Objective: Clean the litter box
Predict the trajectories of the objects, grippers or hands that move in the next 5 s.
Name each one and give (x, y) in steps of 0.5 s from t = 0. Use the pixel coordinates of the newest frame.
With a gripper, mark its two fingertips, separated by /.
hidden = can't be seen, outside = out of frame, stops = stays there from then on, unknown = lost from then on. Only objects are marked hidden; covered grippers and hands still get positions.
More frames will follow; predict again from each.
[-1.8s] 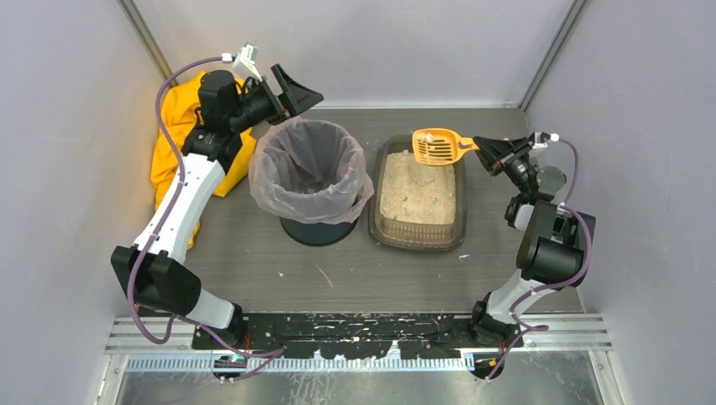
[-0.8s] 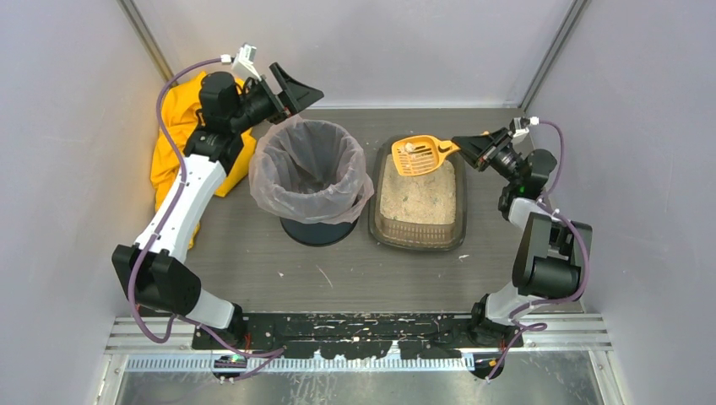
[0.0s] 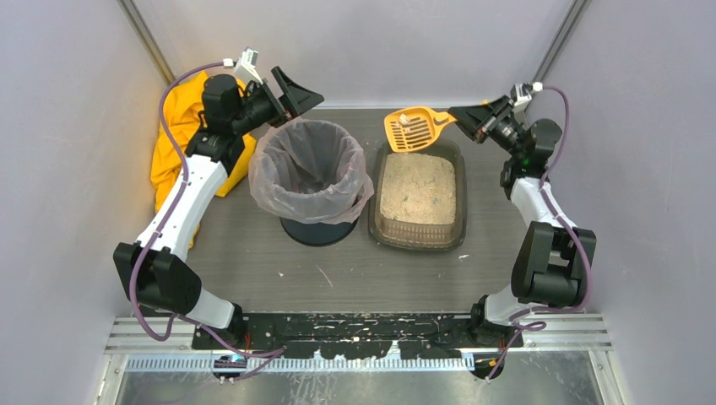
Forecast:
orange slotted litter scoop: (418, 126) (362, 125) (345, 131) (369, 116) (422, 115) (443, 150) (449, 164) (439, 166) (426, 164) (418, 163) (413, 164)
small beige litter clump: (404, 120) (347, 123) hidden hidden hidden hidden hidden hidden hidden hidden hidden
robot's right gripper: (448, 110)/(448, 113) (386, 99)/(387, 102) (346, 112)/(350, 112) (362, 93)/(367, 92) (453, 92)/(455, 96) (461, 133)/(466, 135) (454, 143)/(459, 143) (442, 142)/(447, 143) (430, 143)/(435, 144) (435, 133)/(440, 134) (423, 141)/(428, 143)

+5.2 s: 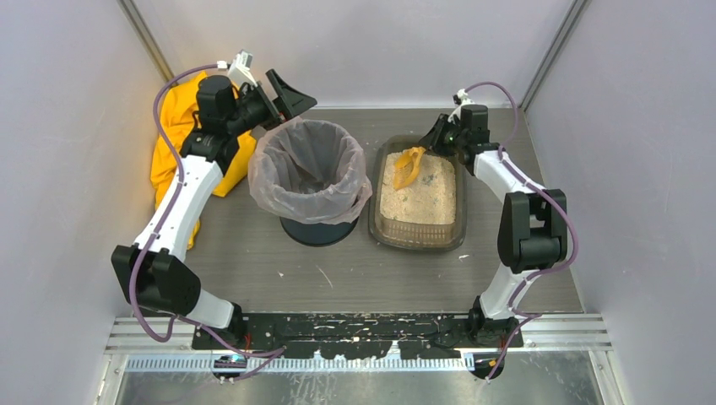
orange slotted litter scoop: (411, 164) (403, 171) (404, 181) (418, 168) (430, 161) (427, 153) (420, 154) (417, 157) (420, 158) (425, 156) (421, 160)
beige litter clump: hidden hidden (386, 186) (401, 171) (414, 163) (417, 155) (418, 159) (416, 161) (411, 165) (419, 159) (421, 159)
robot's right gripper: (419, 143)/(424, 145) (410, 153)/(413, 155) (419, 168)/(421, 171) (439, 155)/(440, 158) (459, 148)/(459, 151) (452, 146)/(451, 148) (450, 145)/(449, 148) (450, 146)/(449, 149) (447, 149)/(446, 152) (452, 149)/(451, 152) (447, 154)/(446, 157)

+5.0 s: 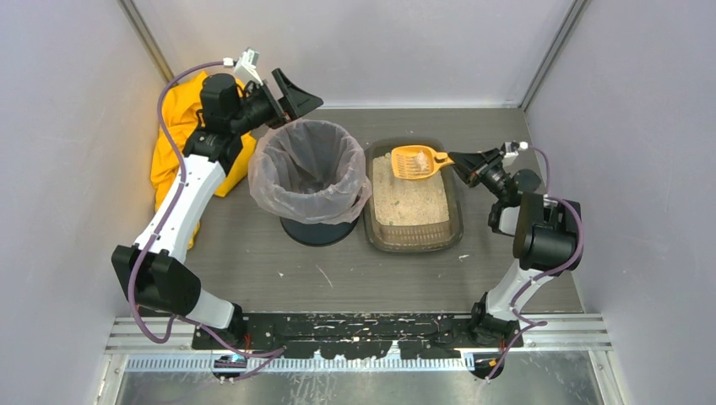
orange slotted litter scoop: (421, 161) (422, 147) (374, 113) (350, 128) (355, 128) (408, 109) (427, 142) (435, 169) (431, 169) (435, 177) (421, 172)
beige litter clump: (421, 160) (421, 147) (363, 118) (330, 162) (309, 190) hidden hidden hidden hidden hidden hidden
robot's right gripper: (448, 154)/(447, 157) (451, 138)/(451, 141) (404, 93)/(404, 95) (359, 106)/(362, 108) (346, 107)/(351, 106) (433, 84)/(437, 85) (439, 121)/(444, 122) (427, 145)/(433, 143) (423, 146)/(428, 144) (424, 156)/(429, 154) (416, 155)/(421, 153)

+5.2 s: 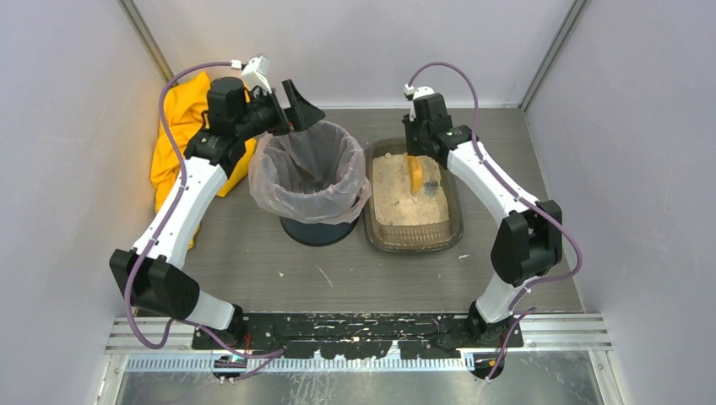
orange slotted litter scoop: (415, 170) (423, 161) (421, 167) (421, 157) (415, 159) (404, 162) (398, 166) (398, 170) stops
robot's right gripper: (411, 146)/(417, 145) (425, 137)/(430, 136) (427, 140)/(433, 140) (427, 136)/(432, 137) (424, 133)/(428, 135) (411, 142)/(414, 144) (404, 152)/(407, 154) (409, 155)/(412, 158) (398, 156)/(400, 158) (401, 154)/(402, 157) (412, 156)/(413, 159)

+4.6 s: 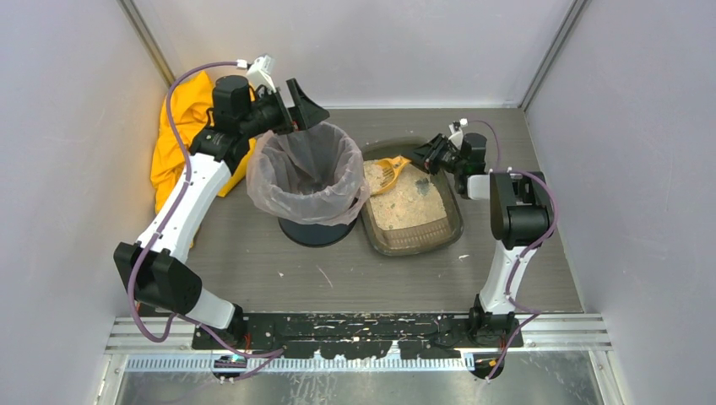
orange slotted litter scoop: (390, 172) (398, 173) (414, 169) stops
beige litter clump: (375, 176) (384, 175) (400, 172) (404, 169) (404, 168) (406, 169) (405, 170) (404, 170) (407, 170) stops
robot's right gripper: (403, 154)/(404, 157) (417, 154)/(419, 157) (438, 151)/(439, 154) (447, 154)/(446, 157) (449, 152)/(448, 155) (450, 150)/(449, 153) (444, 151)/(443, 154) (440, 153)/(439, 156) (443, 154)/(442, 157) (439, 155)/(438, 159) (447, 155)/(445, 158)

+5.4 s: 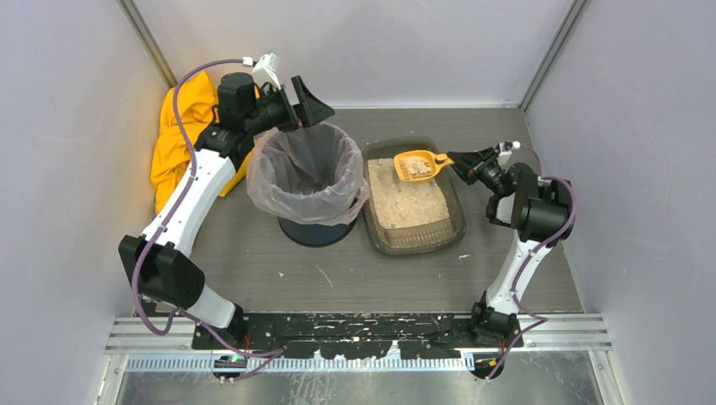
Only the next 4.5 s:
orange slotted litter scoop: (423, 164) (422, 166) (419, 167) (418, 169) (419, 168) (428, 151) (413, 126) (381, 134) (349, 141) (337, 146)
beige litter clump: (417, 167) (417, 168) (415, 169) (412, 172) (413, 171) (421, 154) (408, 129) (378, 138) (347, 146) (336, 148)
robot's left gripper: (310, 115)/(333, 110) (310, 115)/(333, 110) (310, 115)/(333, 110) (310, 115)/(333, 110) (309, 115)/(333, 111) (308, 115)/(332, 112) (308, 117)/(332, 114) (300, 121)/(326, 118) (283, 121)/(312, 119) (279, 122)/(309, 120)
robot's right gripper: (445, 154)/(444, 157) (438, 156)/(437, 159) (432, 158)/(431, 161) (441, 157)/(441, 160) (442, 157)/(441, 160) (460, 136)/(458, 139) (433, 104)/(433, 107) (376, 100)/(377, 103) (354, 107)/(358, 108) (338, 112)/(343, 111)

